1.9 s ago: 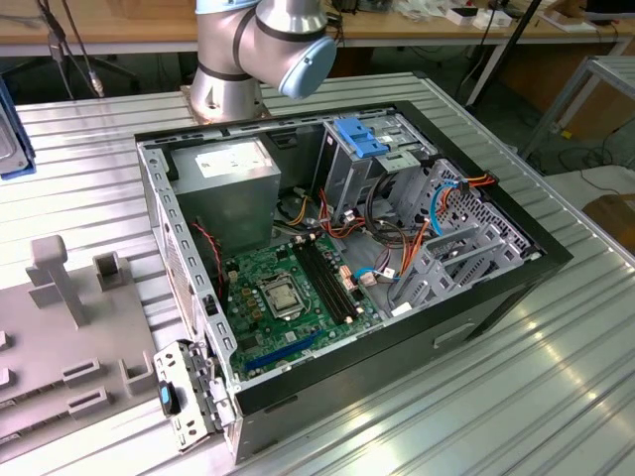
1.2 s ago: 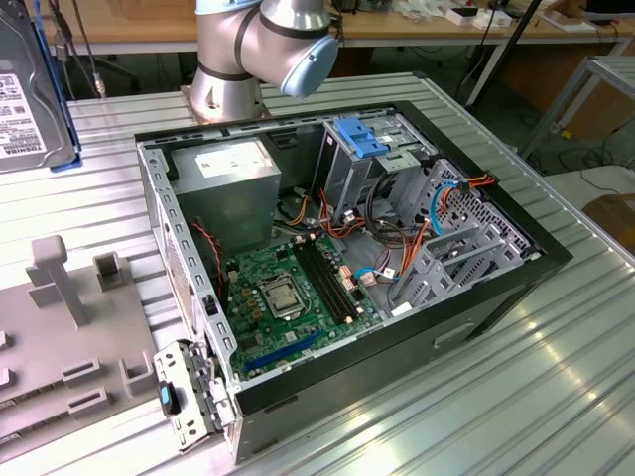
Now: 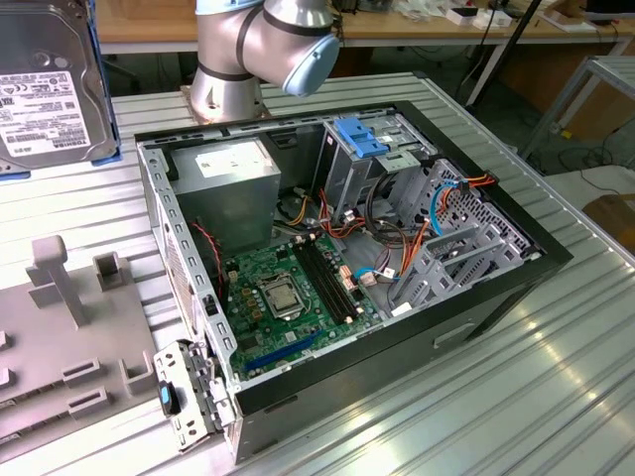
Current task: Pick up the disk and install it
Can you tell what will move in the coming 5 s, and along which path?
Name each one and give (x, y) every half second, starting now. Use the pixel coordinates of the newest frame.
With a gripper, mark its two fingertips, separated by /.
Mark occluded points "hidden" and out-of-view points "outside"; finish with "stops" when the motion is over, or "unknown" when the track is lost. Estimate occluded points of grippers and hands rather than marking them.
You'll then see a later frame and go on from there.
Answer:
hard disk in blue caddy: (31, 85) (48, 84) (67, 83) (87, 82) (100, 85) (112, 87) (138, 87) (172, 84) (206, 81) (230, 82) (247, 85)
gripper: outside (1, 37)/(2, 56) (31, 37)/(34, 54) (50, 38)/(54, 56) (60, 44)/(65, 62) (78, 47)/(83, 64) (106, 46)/(113, 63) (148, 44)/(157, 61) (183, 43)/(193, 59) (202, 43)/(212, 59) (220, 47)/(231, 63)

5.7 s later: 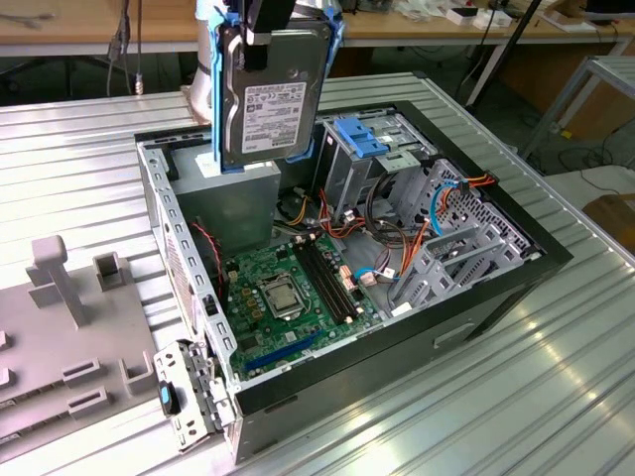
hard disk in blue caddy: (271, 89) (279, 94) (292, 100) (307, 106) (312, 111) (317, 116) (319, 116) (320, 116) (320, 116) (321, 116) (329, 118)
gripper: (247, 55)/(258, 70) (256, 60)/(267, 75) (275, 62)/(287, 77) (287, 74)/(300, 90) (294, 81)/(308, 97) (295, 81)/(308, 97) (296, 81)/(309, 97) (296, 80)/(310, 96) (297, 80)/(311, 96) (298, 80)/(312, 96) (312, 80)/(327, 96)

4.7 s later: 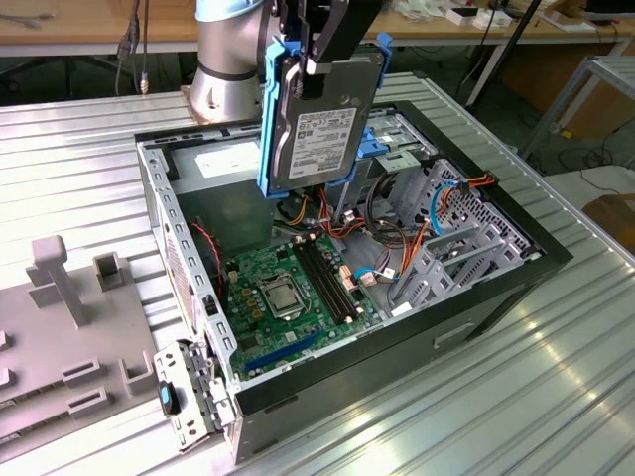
hard disk in blue caddy: (321, 116) (334, 119) (346, 122) (359, 125) (372, 128) (381, 133) (389, 138) (398, 144) (406, 149) (417, 157) (424, 161)
gripper: (301, 80)/(315, 96) (317, 82)/(331, 97) (327, 86)/(342, 102) (340, 93)/(355, 109) (355, 93)/(371, 109) (365, 96)/(381, 111) (374, 102)/(390, 118) (385, 109)/(403, 126) (394, 116)/(412, 132) (404, 121)/(422, 138) (412, 126)/(430, 143)

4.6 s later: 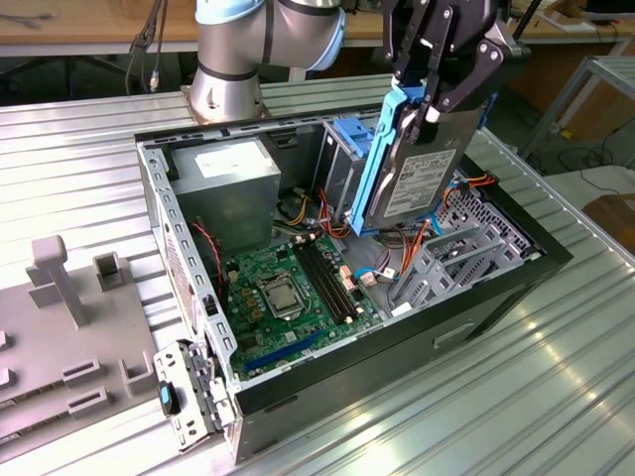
hard disk in blue caddy: (419, 159) (425, 162) (434, 166) (446, 172) (461, 171) (479, 171) (484, 174) (487, 178) (489, 181) stops
gripper: (405, 122)/(423, 139) (414, 127)/(433, 144) (426, 132)/(445, 149) (437, 135)/(457, 151) (459, 135)/(478, 151) (473, 135)/(492, 151) (484, 138)/(504, 153) (486, 144)/(506, 159) (490, 153)/(510, 168) stops

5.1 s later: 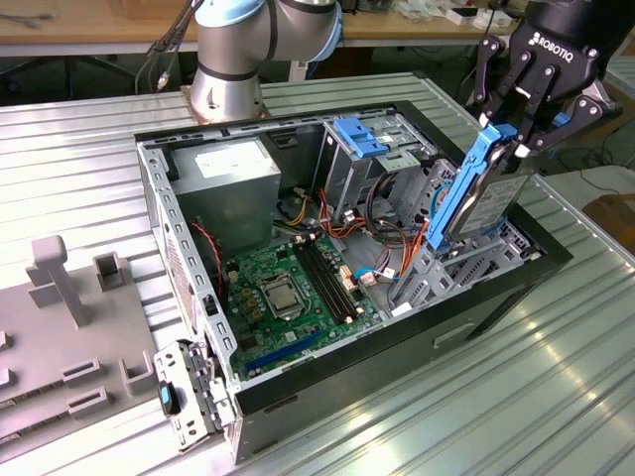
hard disk in blue caddy: (491, 184) (491, 184) (491, 186) (492, 190) (493, 193) (491, 197) (489, 201) (487, 204) (485, 208) (483, 212) (480, 216)
gripper: (487, 151)/(506, 167) (487, 151)/(506, 167) (488, 153)/(507, 169) (489, 156)/(508, 172) (490, 160)/(509, 176) (488, 163)/(506, 180) (485, 166)/(504, 183) (482, 172)/(500, 189) (479, 177)/(497, 194) (477, 181)/(494, 198) (475, 186)/(492, 203)

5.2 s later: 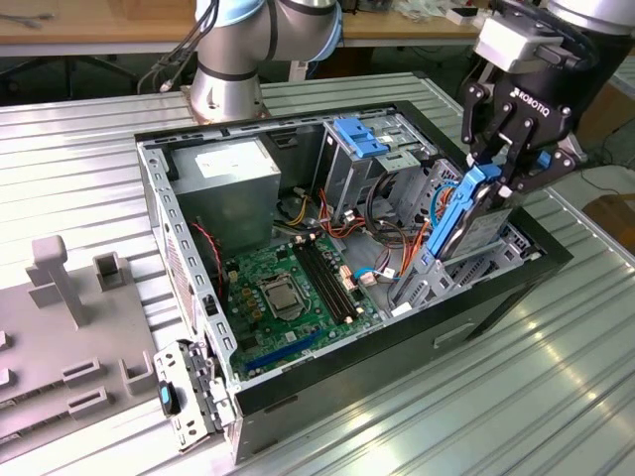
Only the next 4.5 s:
hard disk in blue caddy: (479, 218) (476, 226) (463, 245) (446, 272) stops
gripper: (474, 189)/(491, 206) (472, 197)/(489, 214) (472, 200)/(489, 217) (469, 196)/(494, 221) (473, 201)/(488, 217) (480, 209)/(481, 209) stops

